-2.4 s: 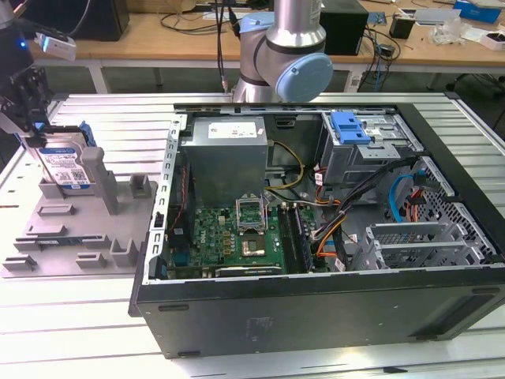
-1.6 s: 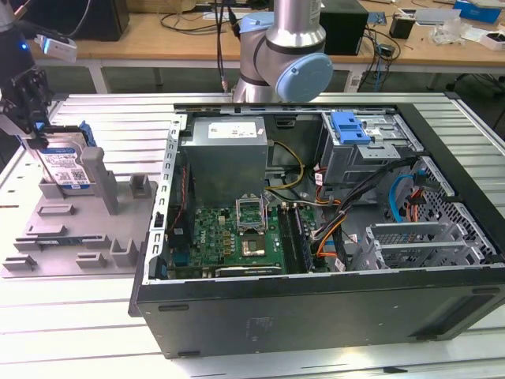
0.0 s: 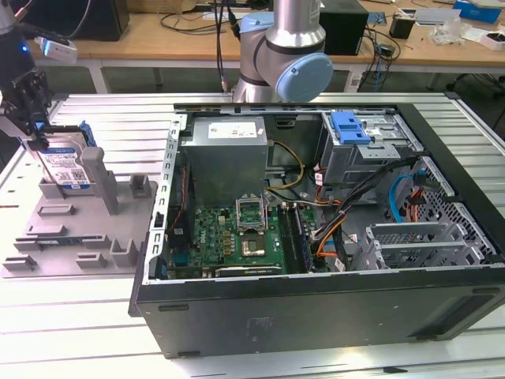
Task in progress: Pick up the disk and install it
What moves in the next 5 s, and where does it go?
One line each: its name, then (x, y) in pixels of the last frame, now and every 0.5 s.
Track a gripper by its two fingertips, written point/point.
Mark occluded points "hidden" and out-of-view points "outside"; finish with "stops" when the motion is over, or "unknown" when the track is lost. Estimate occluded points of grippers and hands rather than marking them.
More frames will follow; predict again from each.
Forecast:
hard disk in blue caddy: (64, 161) (64, 161) (64, 161) (64, 161) (64, 161) (65, 160) (64, 157) (62, 155) (61, 152) (59, 148) (58, 144)
gripper: (47, 140)/(40, 151) (48, 140)/(40, 152) (48, 140)/(40, 152) (48, 140)/(40, 152) (47, 141)/(41, 151) (47, 141)/(41, 151) (46, 138)/(40, 148) (45, 136)/(38, 145) (43, 133)/(37, 142) (41, 128)/(34, 138) (38, 124)/(32, 134)

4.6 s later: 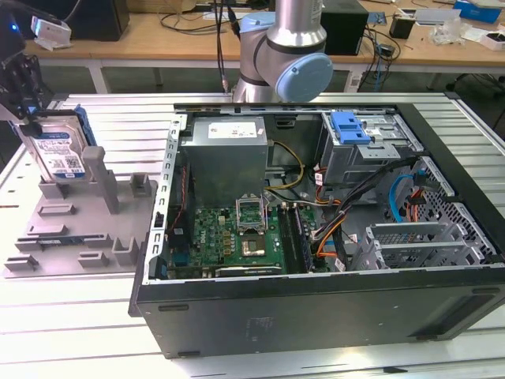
hard disk in blue caddy: (59, 147) (57, 143) (55, 138) (53, 132) (51, 127) (48, 121) (46, 115) (43, 109) (41, 103) (38, 97) (34, 89)
gripper: (40, 128)/(34, 137) (38, 123)/(31, 133) (35, 118)/(28, 128) (31, 112)/(24, 121) (28, 106)/(21, 115) (25, 100)/(17, 109) (21, 93)/(13, 102) (18, 87)/(10, 96) (14, 80)/(6, 89) (10, 73)/(1, 81) (6, 65)/outside

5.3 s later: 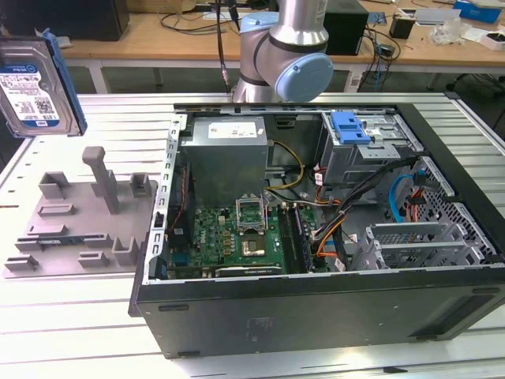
hard disk in blue caddy: (32, 84) (28, 77) (25, 69) (21, 61) (18, 55) (17, 54) (17, 54) (19, 54) (21, 55) (29, 56) (34, 57)
gripper: (4, 61)/outside outside outside outside outside outside outside outside outside outside (1, 28)/outside

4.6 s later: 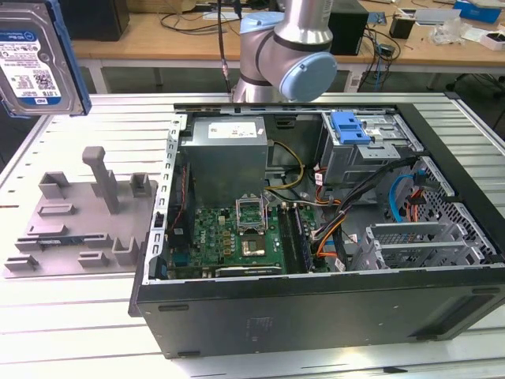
hard disk in blue caddy: (31, 56) (35, 57) (43, 59) (54, 62) (65, 66) (76, 70) (85, 73) (102, 79) (118, 84) (137, 89) (157, 94)
gripper: outside (1, 28)/outside (9, 29)/outside (22, 31)/(11, 40) (31, 34)/(20, 43) (44, 37)/(34, 47) (56, 40)/(46, 50) (73, 44)/(64, 55) (92, 48)/(83, 59) (109, 52)/(102, 64) (133, 57)/(127, 69)

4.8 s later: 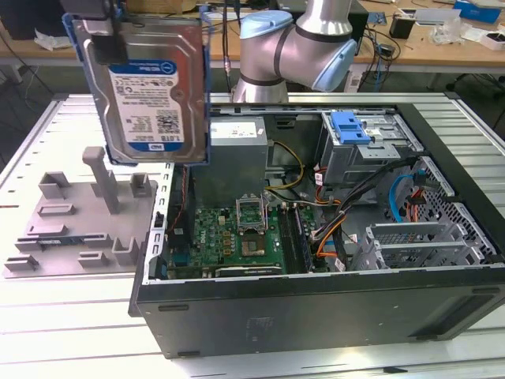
hard disk in blue caddy: (148, 92) (170, 97) (192, 102) (214, 107) (236, 112) (271, 119) (306, 125) (331, 129) stops
gripper: (122, 54)/(115, 67) (145, 59)/(141, 72) (168, 63)/(164, 77) (190, 67)/(188, 82) (211, 71)/(211, 86) (249, 77)/(253, 93) (285, 82)/(291, 98) (303, 85)/(311, 101) stops

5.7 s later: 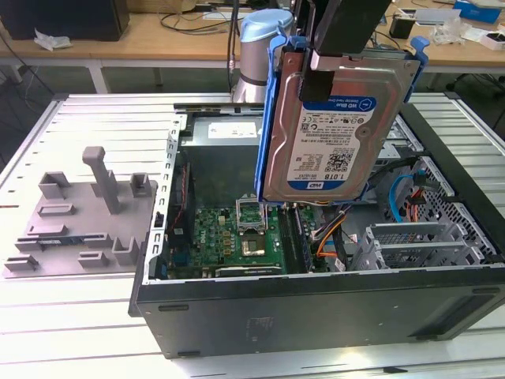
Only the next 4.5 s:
hard disk in blue caddy: (331, 129) (330, 126) (330, 125) (332, 124) (335, 125) (338, 126) (341, 127) (344, 128) stops
gripper: (304, 85)/(312, 101) (303, 82)/(310, 99) (303, 81)/(311, 98) (305, 82)/(312, 99) (307, 83)/(314, 100) (310, 84)/(317, 102) (312, 85)/(320, 103) (315, 86)/(323, 104) stops

